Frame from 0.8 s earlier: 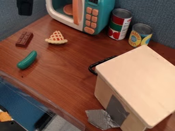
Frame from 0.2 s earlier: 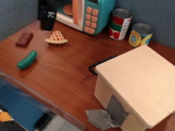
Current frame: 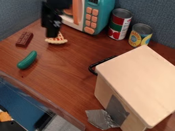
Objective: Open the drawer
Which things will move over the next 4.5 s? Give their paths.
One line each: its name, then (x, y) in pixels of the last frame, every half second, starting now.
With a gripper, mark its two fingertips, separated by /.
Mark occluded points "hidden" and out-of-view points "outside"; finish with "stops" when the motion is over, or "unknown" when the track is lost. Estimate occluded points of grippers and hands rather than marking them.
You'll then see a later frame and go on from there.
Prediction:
red-fronted wooden drawer with black handle: (129, 85) (129, 85) (129, 85) (129, 85) (129, 85) (128, 85) (127, 83) (120, 77) (113, 70) (109, 66)
black robot gripper: (52, 37)/(45, 26) (80, 57)/(71, 46) (97, 68)/(88, 57) (107, 68)/(96, 58) (110, 68)/(99, 59) (104, 67)/(99, 63) (103, 63)/(99, 59) (94, 55)/(90, 52) (86, 49)/(82, 46) (81, 45)/(77, 42)

